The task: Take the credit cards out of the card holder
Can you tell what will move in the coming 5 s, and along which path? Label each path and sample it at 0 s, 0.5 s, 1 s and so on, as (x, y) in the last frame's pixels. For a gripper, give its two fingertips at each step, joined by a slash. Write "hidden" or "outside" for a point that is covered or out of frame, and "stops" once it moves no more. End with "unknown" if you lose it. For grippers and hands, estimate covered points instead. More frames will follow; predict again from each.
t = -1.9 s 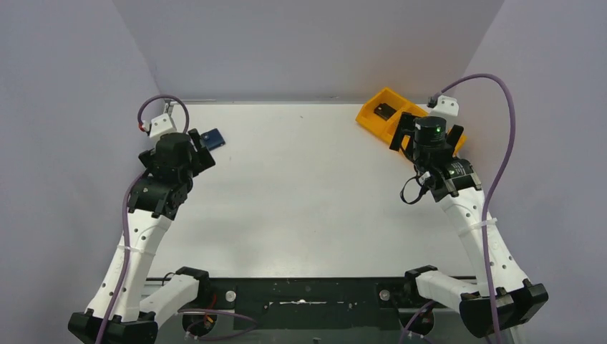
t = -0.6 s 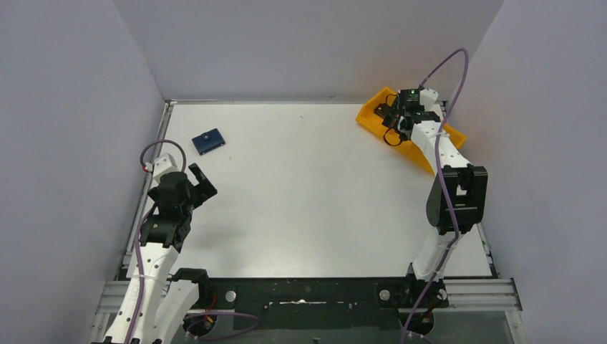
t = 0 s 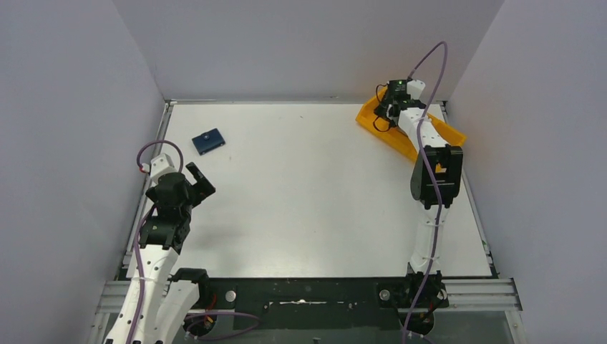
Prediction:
yellow three-compartment bin: (411, 130) (411, 130) (411, 130) (411, 130) (411, 130) (407, 132) (382, 142) (342, 152) (334, 155) (331, 154) (326, 156)
robot's right gripper: (385, 115)/(407, 126) (380, 123)/(401, 133) (377, 125)/(397, 134) (376, 126)/(395, 135) (382, 115)/(401, 125) (379, 129)/(395, 138) (344, 144)/(361, 150) (304, 160)/(323, 164) (305, 157)/(328, 160) (309, 155)/(332, 156) (291, 166)/(314, 165)

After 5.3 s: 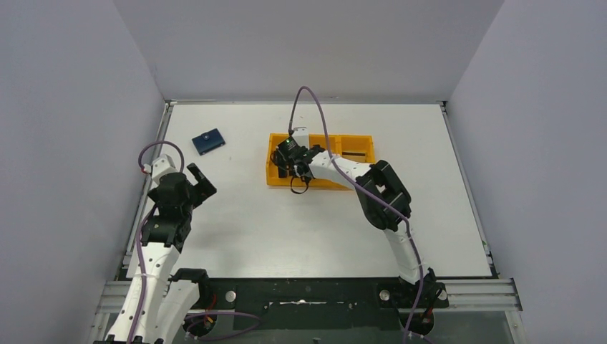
blue card holder: (209, 142) (209, 142) (209, 142) (210, 149) (218, 162) (251, 197) (275, 226) (293, 238) stops
robot's left gripper: (184, 197)/(208, 181) (186, 166)/(208, 150) (193, 141)/(211, 130) (198, 143)/(207, 137) (212, 160)/(219, 158) (248, 192)/(253, 191) (286, 225)/(293, 228) (271, 211)/(294, 215) (250, 232)/(269, 226) (256, 238)/(272, 232) (266, 244)/(277, 239)
robot's right gripper: (287, 171)/(311, 169) (295, 149)/(322, 147) (321, 167)/(349, 166) (334, 171)/(362, 172) (333, 175)/(359, 177) (336, 180)/(363, 184) (339, 193)/(364, 198) (332, 213)/(352, 216) (302, 226)/(319, 221) (292, 235)/(303, 229) (291, 232)/(298, 228)

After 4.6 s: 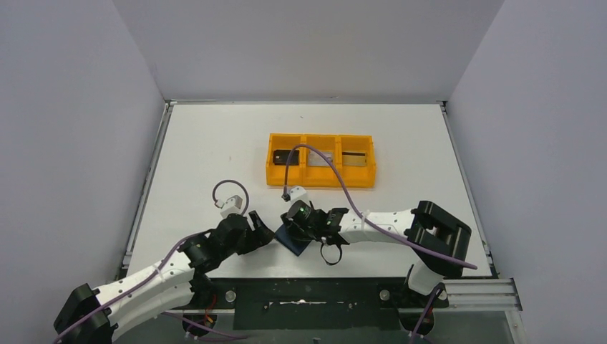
robot's left gripper: (259, 241)/(274, 235) (268, 244)/(279, 239) (276, 241)/(285, 236) (275, 237)/(284, 233) (278, 236)/(288, 233) (278, 236)/(288, 233) (278, 236)/(288, 233) (275, 237)/(286, 235) (274, 238)/(284, 236) (274, 238)/(285, 236) (267, 236)/(284, 232)
robot's right gripper: (292, 235)/(302, 229) (292, 230)/(296, 228) (293, 229)/(294, 229) (312, 223)/(317, 223) (302, 228)/(315, 226) (300, 230)/(313, 226) (306, 225)/(311, 223) (310, 222)/(311, 222) (315, 220)/(319, 220) (311, 222)/(314, 221) (315, 213)/(315, 213)

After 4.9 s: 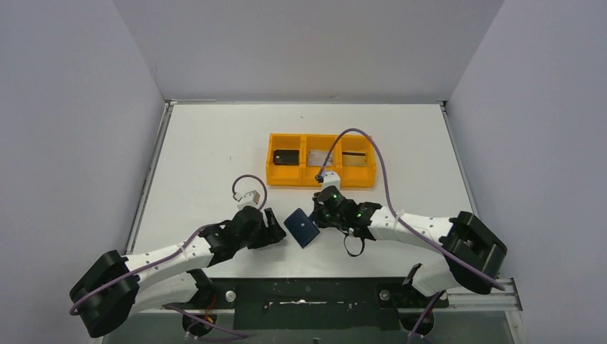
blue card holder: (302, 228) (286, 233) (282, 234) (292, 234) (295, 235) stops
robot's left gripper: (270, 238)/(285, 234) (253, 222)/(272, 214) (250, 224)/(268, 215) (272, 230)/(288, 226) (281, 221)/(296, 218) (287, 229)/(301, 227) (285, 234)/(300, 231) (287, 234)/(296, 232) (296, 236)/(301, 235) (309, 238)/(316, 238) (310, 238)/(315, 238)
robot's right gripper: (314, 216)/(314, 216) (305, 219)/(306, 219) (298, 218)/(298, 218) (324, 235)/(324, 235) (325, 234)/(325, 234) (326, 234)/(326, 234) (326, 235)/(326, 235) (326, 236)/(327, 236) (326, 236)/(326, 236) (326, 236)/(327, 236) (323, 223)/(325, 224)

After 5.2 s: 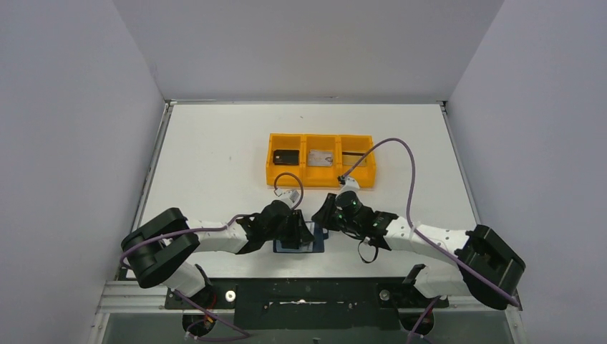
robot's left gripper: (311, 239)/(314, 239) (306, 241)/(311, 241) (284, 231)/(292, 230) (283, 237)/(287, 237) (281, 240)/(285, 240) (287, 237)/(287, 237) (288, 236)/(288, 236) (285, 239)/(285, 239) (284, 239)/(284, 239) (285, 238)/(285, 238) (284, 237)/(289, 237)
robot's right gripper: (313, 218)/(315, 219) (310, 229)/(311, 229) (307, 228)/(309, 229) (299, 232)/(302, 232) (297, 233)/(299, 233) (303, 235)/(303, 235) (306, 235)/(306, 235) (301, 238)/(304, 239) (297, 234)/(299, 235) (307, 236)/(307, 236) (306, 236)/(309, 237)

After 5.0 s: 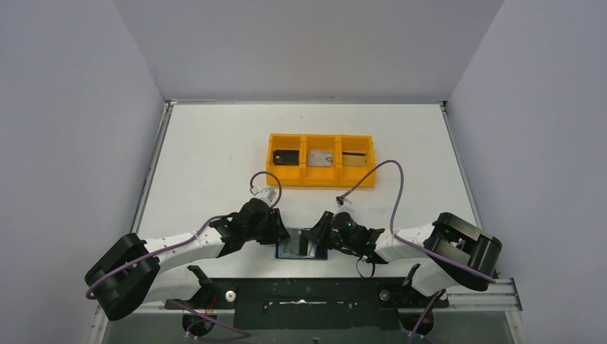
dark credit card: (300, 243) (300, 243) (300, 243) (301, 243) (302, 242) (303, 241) (304, 243) (306, 245) (310, 239) (318, 216) (325, 193)
robot's left gripper: (284, 237)/(289, 236) (285, 227)/(293, 227) (291, 240)/(292, 240) (291, 240)/(293, 240) (290, 239)/(291, 239) (290, 239)/(291, 239) (291, 239)/(291, 239) (292, 238)/(292, 238) (291, 237)/(291, 237) (282, 234)/(289, 234) (244, 204)/(263, 199)
robot's right gripper: (306, 236)/(309, 237) (306, 235)/(309, 237) (306, 235)/(310, 237) (310, 240)/(310, 240) (314, 238)/(315, 239) (310, 237)/(311, 238) (305, 237)/(306, 238) (304, 241)/(305, 241) (314, 238)/(314, 238) (327, 207)/(327, 207) (321, 178)/(321, 178)

